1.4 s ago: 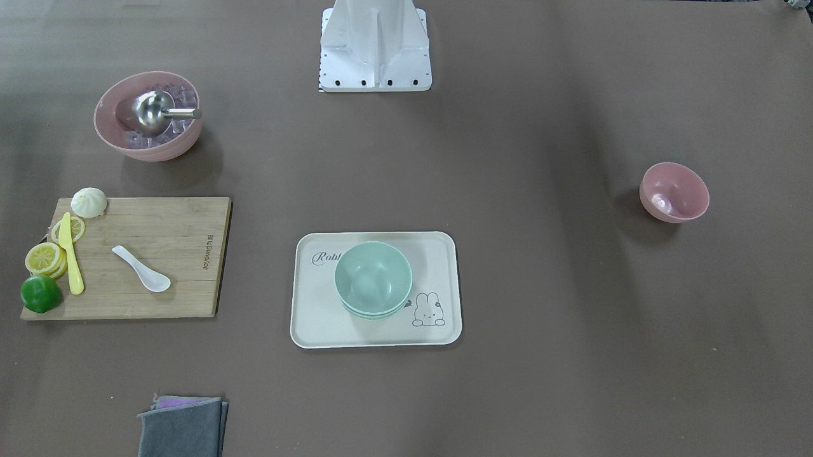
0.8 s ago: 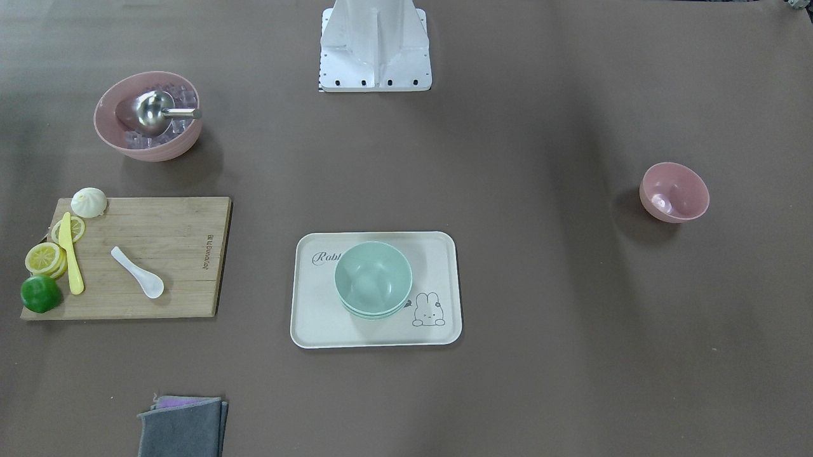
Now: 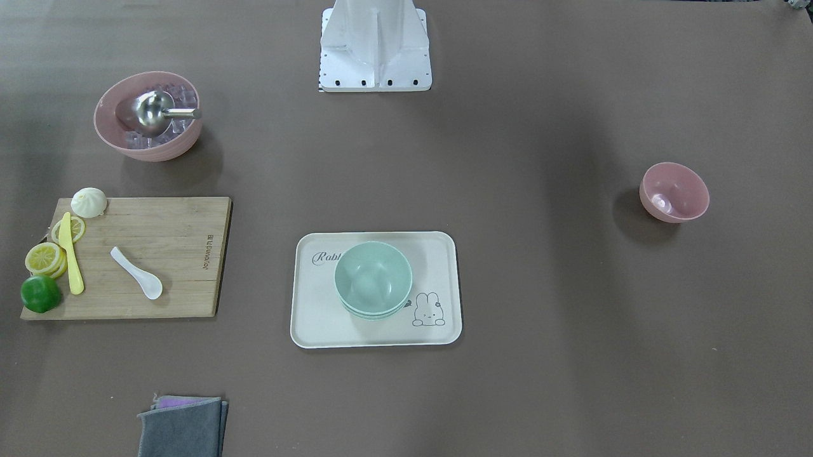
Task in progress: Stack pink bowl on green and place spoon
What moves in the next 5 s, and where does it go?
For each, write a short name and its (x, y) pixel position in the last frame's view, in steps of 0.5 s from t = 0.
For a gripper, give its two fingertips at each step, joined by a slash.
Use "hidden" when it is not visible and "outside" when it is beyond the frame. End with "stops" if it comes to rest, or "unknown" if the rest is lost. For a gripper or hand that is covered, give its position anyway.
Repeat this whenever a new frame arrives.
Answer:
small pink bowl: (673, 192) (673, 192) (673, 192) (673, 192) (673, 192) (673, 192) (673, 192) (673, 192) (635, 199) (583, 208) (531, 218)
robot's left gripper: outside outside outside/(786, 206) (777, 210)/(734, 192) (743, 192)/(705, 180) (723, 194)/(701, 187) (717, 199)/(700, 193) (711, 202)/(697, 198) (702, 201)/(701, 201) (683, 222)/(681, 222) (591, 230)/(590, 230)
robot's right gripper: outside outside outside (17, 219)/outside (21, 216)/outside stops

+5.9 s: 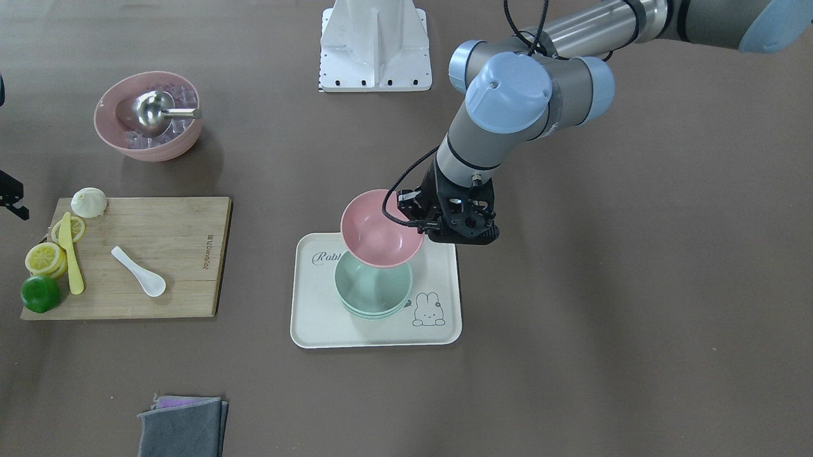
small pink bowl: (381, 228) (373, 251) (370, 263) (367, 273) stops
robot's left gripper: (424, 228)/(423, 228) (415, 250)/(414, 250) (410, 267)/(409, 267) (409, 270)/(407, 270) (406, 268)/(404, 268) (406, 268)/(405, 268) (408, 270)/(406, 270) (409, 272)/(408, 272) (409, 271)/(407, 271) (407, 272)/(405, 272) (436, 279)/(403, 276)

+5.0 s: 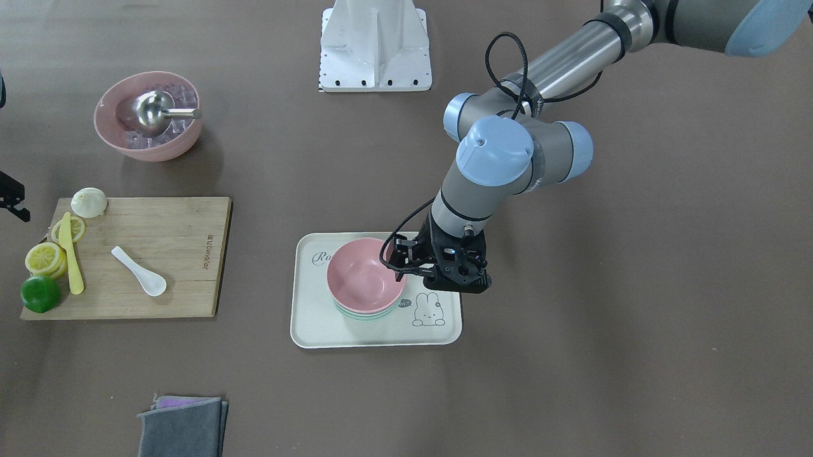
robot's left gripper: (440, 280)/(403, 276) (518, 276)/(471, 267) (663, 275)/(617, 260) (810, 248)/(761, 231) outside outside stops
robot's right gripper: (27, 219)/outside (30, 220)/outside (39, 222)/outside (44, 226)/outside (56, 232)/outside (115, 243)/(62, 267) (153, 243)/(108, 269) (154, 254)/(116, 279) (147, 258)/(119, 277) (143, 258)/(119, 274) (141, 259)/(120, 273)

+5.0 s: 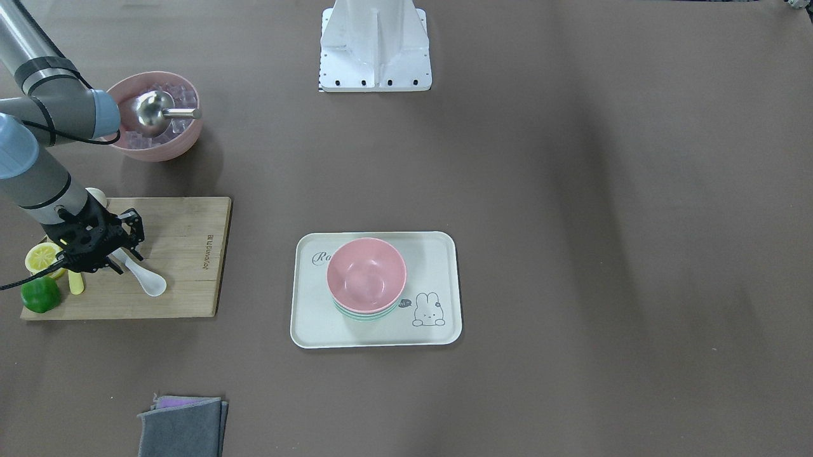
white ceramic spoon: (142, 273) (140, 277) (169, 272) (220, 262) (271, 252) (318, 255) (364, 262) stops
robot's right gripper: (141, 260)/(120, 273) (137, 262)/(125, 270) (126, 263)/(118, 268) (156, 250)/(146, 254) (267, 228)/(257, 229) (358, 237)/(349, 236) (381, 243)/(371, 241) (367, 251)/(358, 249) (362, 253)/(353, 251) (364, 254)/(345, 252) (370, 255)/(320, 252)

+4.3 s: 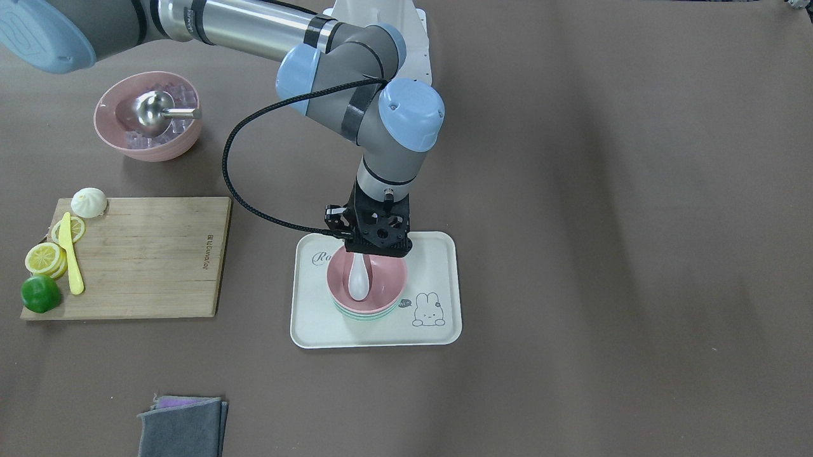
robot's right gripper: (362, 254)/(350, 252) (374, 253)/(330, 250) (328, 272)/(275, 268) (213, 294)/(154, 293) outside outside outside outside outside stops

